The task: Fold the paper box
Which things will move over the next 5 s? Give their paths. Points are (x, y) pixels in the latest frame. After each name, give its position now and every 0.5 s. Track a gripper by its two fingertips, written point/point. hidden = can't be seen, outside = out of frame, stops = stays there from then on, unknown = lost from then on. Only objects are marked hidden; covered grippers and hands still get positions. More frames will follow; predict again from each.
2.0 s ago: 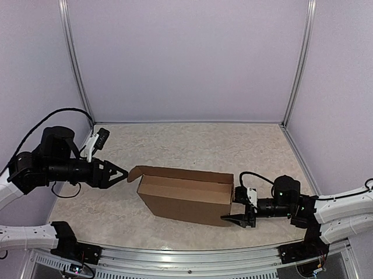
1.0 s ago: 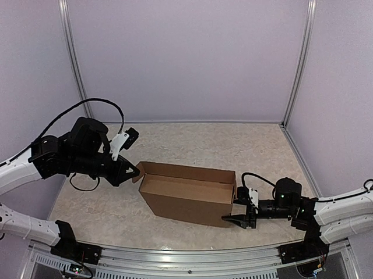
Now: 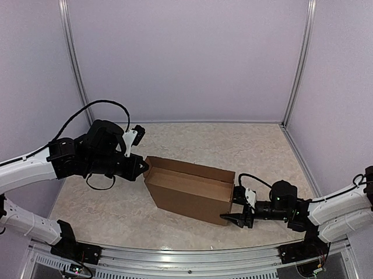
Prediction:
brown cardboard box: (190, 190) (191, 190) (193, 190) (197, 189) (199, 189) (199, 188) (199, 186) (199, 185) (199, 186) (198, 187) (196, 188)
robot's left gripper: (148, 168)/(148, 168) (150, 168)/(150, 168) (153, 169)/(154, 169) (158, 170)/(158, 170) (158, 171)/(158, 171) (157, 171)/(158, 171) (156, 172)/(157, 172) (156, 172)/(157, 172) (157, 171)/(157, 171) (155, 173)/(161, 173) (147, 182)/(164, 185)
robot's right gripper: (221, 214)/(225, 199) (221, 215)/(225, 200) (220, 213)/(225, 199) (223, 210)/(234, 188) (240, 194)/(253, 176) (240, 176)/(249, 169) (236, 162)/(242, 158) (235, 161)/(240, 158) (237, 162)/(238, 161) (236, 172)/(237, 171) (236, 172)/(236, 172)

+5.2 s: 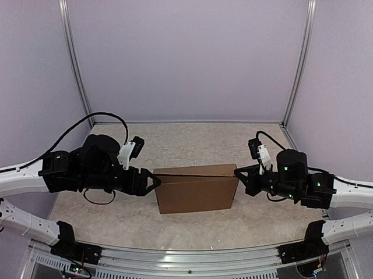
robot's left gripper: (145, 179)/(160, 182) (149, 164)/(154, 164) (160, 166)/(160, 166) (160, 177)/(161, 177) (160, 176)/(160, 176) (161, 177)/(161, 177) (162, 176)/(162, 176) (161, 175)/(163, 175) (145, 155)/(161, 157) (142, 142)/(159, 140) (154, 161)/(157, 161)
robot's right gripper: (235, 173)/(235, 173) (233, 174)/(233, 174) (233, 174)/(233, 174) (230, 175)/(233, 173) (225, 167)/(225, 167) (225, 172)/(225, 172) (196, 173)/(196, 173) (190, 175)/(190, 175) (206, 172)/(206, 172) (226, 201)/(226, 201) (228, 198)/(228, 198)

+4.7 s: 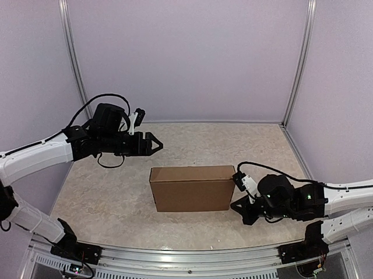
brown cardboard box: (192, 188) (191, 187) (184, 182) (181, 179) (181, 179) (181, 179) (183, 183) (183, 189) (181, 192) stops
robot's left gripper: (147, 147)/(162, 146) (157, 168)/(158, 168) (154, 184)/(154, 184) (157, 179)/(157, 179) (166, 169)/(167, 169) (171, 168)/(172, 168) (177, 171)/(177, 171) (181, 172)/(181, 172) (157, 163)/(162, 163) (124, 153)/(144, 151) (98, 142)/(119, 136)
robot's right gripper: (231, 206)/(231, 206) (224, 191)/(224, 191) (205, 172)/(205, 172) (201, 175)/(201, 175) (203, 189)/(203, 189) (192, 190)/(192, 190) (189, 190)/(189, 190) (213, 193)/(213, 193) (223, 185)/(226, 185) (225, 163)/(249, 158) (255, 138)/(276, 141)

